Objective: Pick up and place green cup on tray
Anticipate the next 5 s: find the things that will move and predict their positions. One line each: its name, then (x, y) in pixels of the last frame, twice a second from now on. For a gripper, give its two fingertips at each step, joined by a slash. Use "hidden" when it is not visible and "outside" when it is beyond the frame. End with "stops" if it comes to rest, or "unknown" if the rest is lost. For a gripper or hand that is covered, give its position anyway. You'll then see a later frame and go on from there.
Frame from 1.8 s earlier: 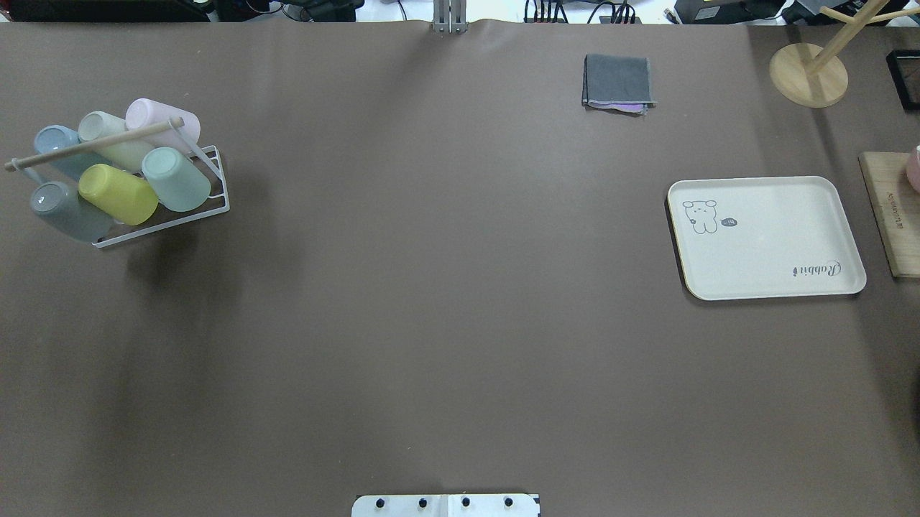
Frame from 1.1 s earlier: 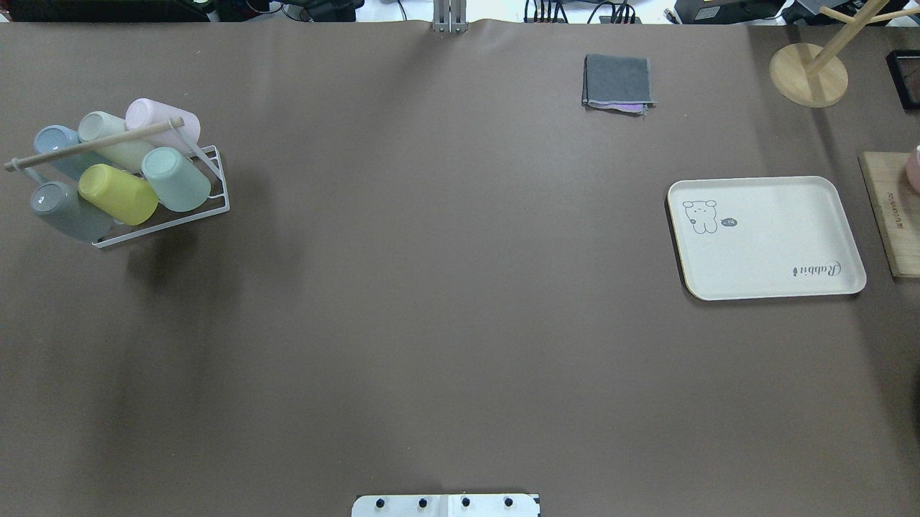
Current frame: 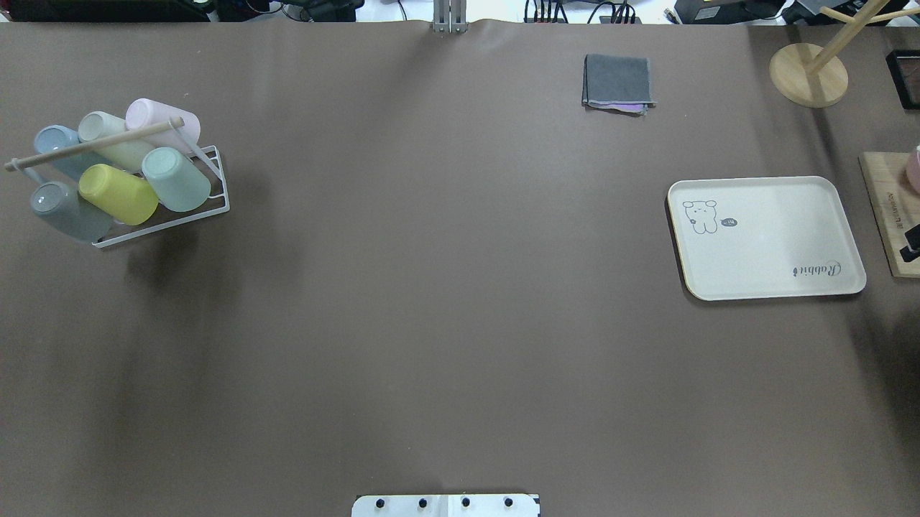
white rabbit tray: (766, 238) (766, 238) (766, 238) (766, 238) (766, 238) (766, 238) (766, 238) (766, 238) (763, 236) (761, 235) (730, 230)
robot's left gripper: outside outside outside (27, 164)/(104, 175) (108, 199)/(165, 252) (152, 188)/(169, 255) (172, 162)/(146, 220) (194, 185)/(154, 230) (194, 191)/(148, 229) (201, 197)/(151, 229) (212, 187)/(159, 214)
robot's right gripper: (902, 260)/outside (873, 255)/outside (855, 242)/(899, 243) (839, 240)/(873, 240) (840, 245)/(869, 244) (840, 243)/(862, 243) (841, 244)/(857, 244) (841, 244)/(850, 244) (841, 243)/(845, 243) (842, 239)/(845, 239) (860, 233)/(862, 233)

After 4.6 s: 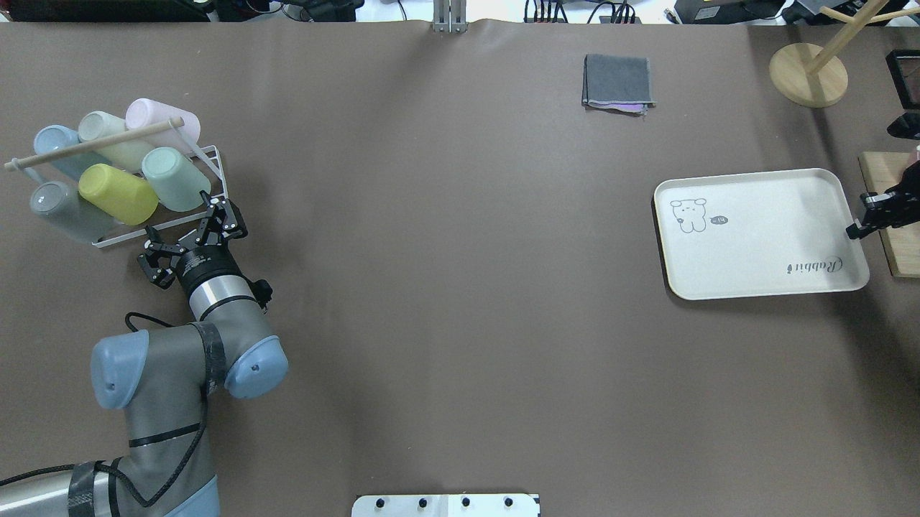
white rabbit tray: (760, 234) (720, 228) (679, 223) (621, 222) (536, 248) (467, 287) (428, 308) (413, 306) (404, 304) stops
mint green cup: (175, 180) (175, 180) (175, 180) (175, 180) (175, 179) (174, 178) (174, 178) (174, 177) (170, 171) (162, 158) (152, 145)
robot's left gripper: (203, 195)/(153, 226) (213, 186)/(160, 212) (209, 179)/(157, 206) (200, 173)/(148, 199) (195, 169)/(143, 196) (197, 164)/(143, 187) (200, 163)/(146, 186) (204, 163)/(151, 187) (195, 155)/(148, 174) (184, 143)/(144, 161) (168, 127)/(127, 146)
robot's right gripper: (846, 238)/(848, 238) (862, 232)/(864, 233) (822, 225)/(824, 225) (713, 233)/(715, 233) (627, 252)/(629, 252) (561, 301)/(563, 301) (521, 321)/(523, 322) (495, 316)/(498, 316) (489, 299)/(516, 303) (533, 243)/(582, 249) (648, 213)/(691, 206)

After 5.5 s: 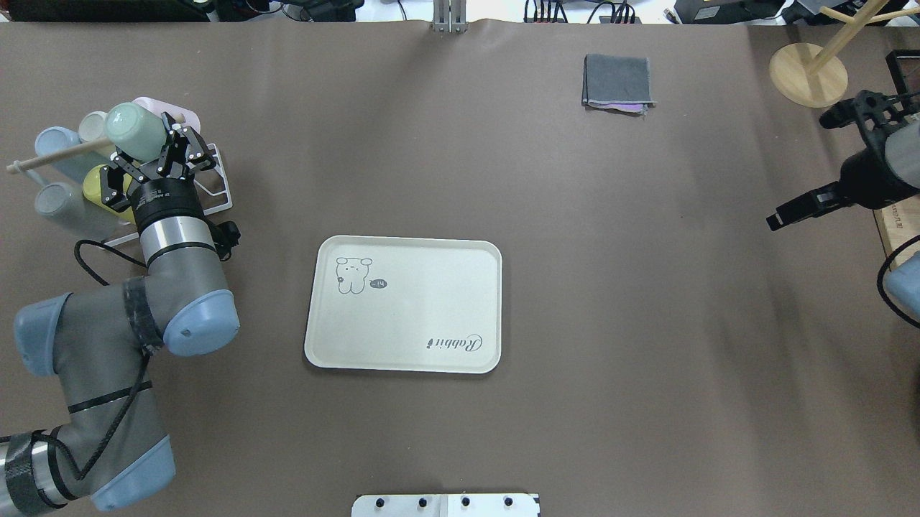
mint green cup: (139, 134) (145, 127) (211, 153) (307, 188) (372, 232) (405, 252) (418, 261) stops
robot's left gripper: (166, 117)/(123, 136) (170, 103)/(138, 128) (221, 124)/(216, 156) (302, 162)/(323, 200) (374, 217)/(401, 250) (409, 240)/(436, 268) (417, 253)/(442, 281) (421, 255)/(446, 283) (422, 255)/(446, 284) (421, 253)/(445, 282) (417, 248)/(444, 281)
robot's right gripper: (768, 226)/(811, 213) (897, 207)/outside outside outside outside outside stops

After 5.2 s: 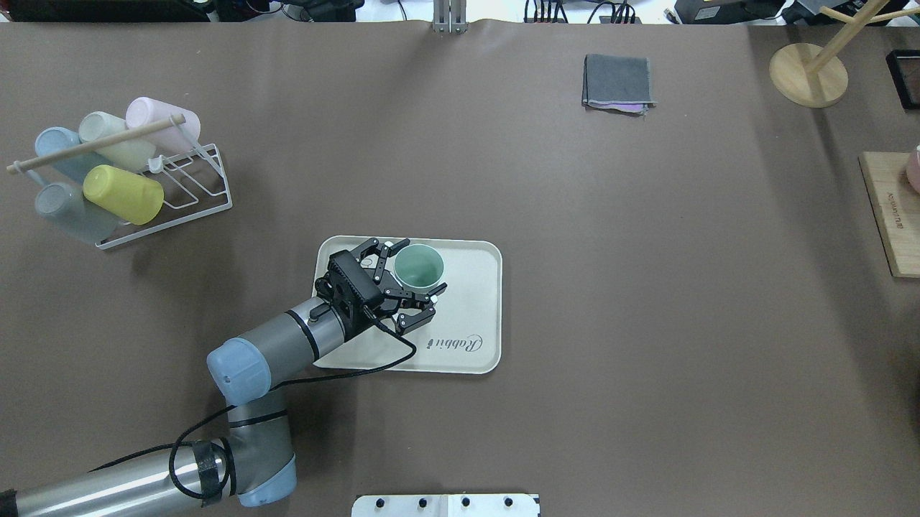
robot's left gripper: (413, 246)/(445, 284) (411, 239)/(446, 280) (398, 222)/(435, 266) (411, 144)/(456, 191) (264, 18)/(319, 63) outside/(94, 15) outside outside outside outside outside

